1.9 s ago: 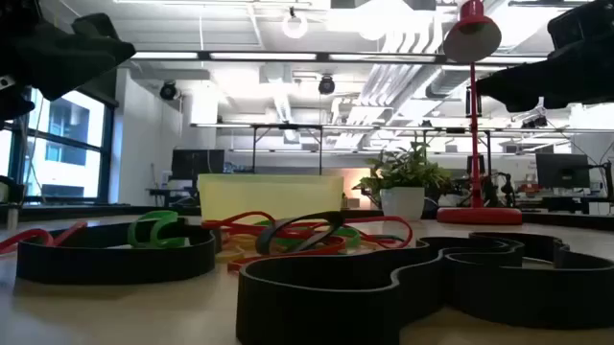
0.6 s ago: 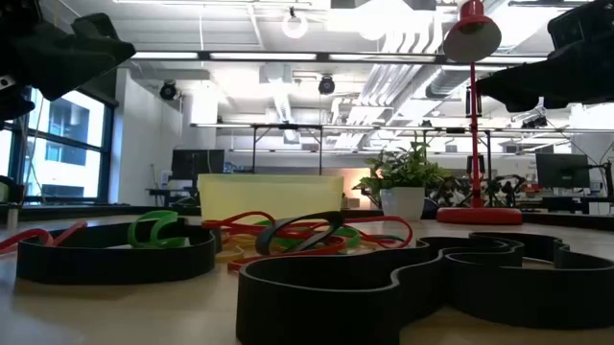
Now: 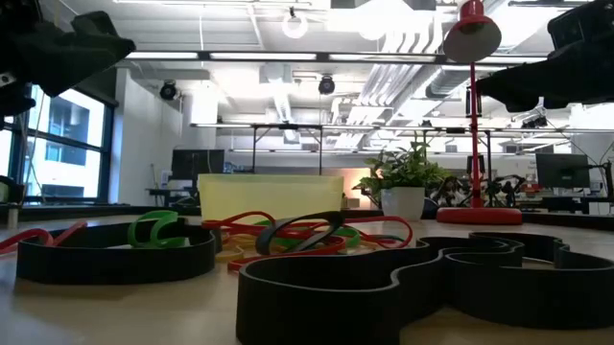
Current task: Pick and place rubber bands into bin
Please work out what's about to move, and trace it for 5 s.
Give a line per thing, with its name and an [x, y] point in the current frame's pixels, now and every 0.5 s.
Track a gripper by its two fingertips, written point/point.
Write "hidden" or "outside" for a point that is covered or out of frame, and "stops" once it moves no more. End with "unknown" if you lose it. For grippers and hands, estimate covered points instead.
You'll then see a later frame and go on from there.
robot's left gripper: [132, 46]/[114, 55] outside outside outside outside outside outside [103, 35]/outside [91, 68]/[45, 36] [90, 76]/[46, 47] [86, 86]/[42, 59]
robot's right gripper: [496, 80]/[475, 87] [496, 16]/[476, 52] outside/[484, 22] outside/[480, 34] outside/[478, 9] outside outside/[460, 11] [521, 33]/[503, 86] [531, 127]/[509, 156] [523, 193]/[502, 205] [499, 230]/[483, 233]

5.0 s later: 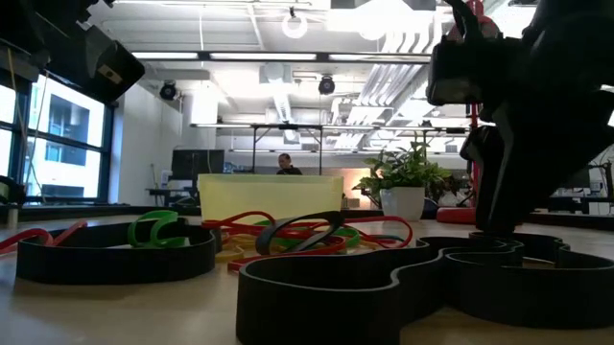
black rubber band: [537, 278] [535, 277] [532, 275] [517, 261] [452, 193] [388, 125] [343, 92] [311, 126] [293, 156] [280, 164] hidden
robot's left gripper: [86, 86]/[42, 59] [84, 91]/[41, 65] [83, 93]/[40, 67] [99, 102]/[63, 81] [113, 104]/[81, 87] [134, 105]/[109, 91] [164, 96]/[149, 86] [175, 88]/[164, 78] [177, 88]/[166, 78] [177, 88]/[166, 78] [163, 90]/[145, 77]
robot's right gripper: [499, 230]/[483, 233] [506, 236]/[491, 235] [511, 263]/[496, 261] [492, 256]/[491, 256] [417, 134]/[417, 135] [357, 45]/[357, 45] [330, 58]/[330, 58] [296, 103]/[296, 103] [285, 138]/[285, 138] [284, 139]/[289, 143] [285, 120]/[291, 133]

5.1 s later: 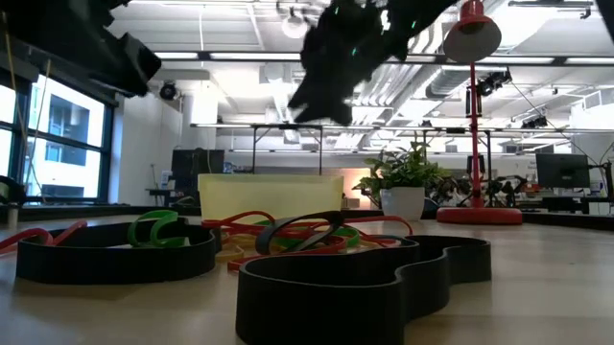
red rubber band: [40, 239] [40, 239] [40, 239] [40, 239] [40, 239] [126, 179] [211, 120] [262, 84] hidden hidden hidden
robot's left gripper: [144, 96]/[118, 82] [103, 159]/[56, 153] [98, 210]/[47, 213] [103, 237]/[52, 244] [91, 241]/[82, 243] [111, 217]/[111, 217] [213, 78]/[213, 78] [286, 44]/[286, 44] [282, 95]/[282, 95] [279, 124]/[279, 124] [274, 129]/[267, 132]
robot's right gripper: [290, 103]/[294, 117] outside/[334, 13] outside outside outside outside outside outside outside outside outside

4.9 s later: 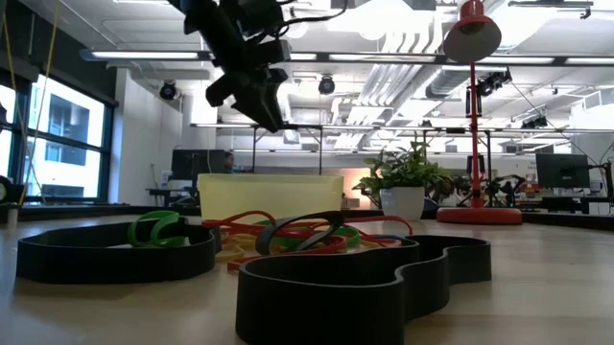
robot's left gripper: [278, 127]/[272, 130] [233, 87]/[221, 81] [185, 58]/[169, 54] [218, 102]/[208, 100] [244, 183]/[240, 183] [254, 200]/[251, 200] [256, 218]/[254, 218] [264, 217]/[262, 219] [269, 215]/[268, 216] [274, 229]/[272, 230] [287, 215]/[287, 215]
robot's right gripper: outside [406, 15]/[401, 38] [394, 68]/[392, 85] [416, 90]/[407, 103] stops

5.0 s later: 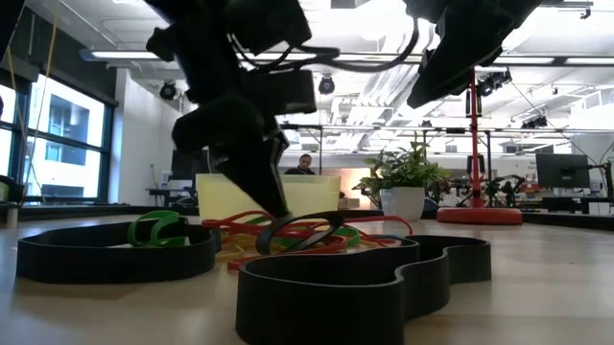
green rubber band: [270, 220] [288, 154] [290, 127] [276, 172] hidden hidden hidden hidden hidden hidden hidden
robot's left gripper: [285, 217]/[285, 218] [315, 145]/[315, 145] [303, 122]/[303, 122] [286, 152]/[284, 153] [268, 120]/[257, 118] [238, 49]/[219, 46] [190, 125]/[173, 123] [185, 176]/[175, 178] [166, 210]/[154, 214] [170, 213]/[159, 217] [174, 212]/[163, 216]
robot's right gripper: [415, 94]/[409, 107] [415, 94]/[409, 107] [413, 94]/[410, 108] [405, 84]/[403, 99] [398, 79]/[397, 95] [388, 75]/[387, 88] [395, 72]/[389, 85] [385, 74]/[380, 87] stops

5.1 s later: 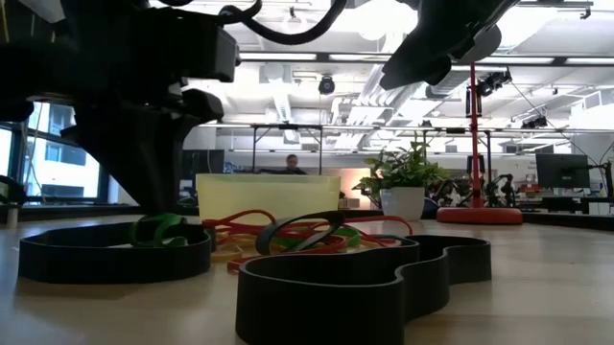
black rubber band: [116, 253] [116, 253] [116, 253] [118, 253] [135, 229] [157, 200] [245, 66] [273, 106] [280, 148] hidden hidden
twisted green rubber band: [159, 232] [159, 232] [159, 232] [159, 232] [159, 232] [158, 233] [146, 238] stops
robot's left gripper: [176, 211]/[166, 215] [110, 219]/[101, 219] [99, 212]/[74, 216] [118, 238]/[50, 251] [99, 259]/[85, 261] [98, 205]/[97, 205] outside [286, 74]/[286, 74] [275, 130]/[275, 130] [275, 133]/[266, 137] [250, 69]/[228, 68]
robot's right gripper: [385, 74]/[380, 87] [385, 74]/[381, 87] [386, 75]/[381, 88] [385, 75]/[381, 88] [384, 76]/[381, 90] [382, 78]/[379, 91] [381, 77]/[378, 90] [378, 75]/[377, 90] [375, 76]/[377, 91] [382, 66]/[383, 87] [435, 30]/[424, 71]

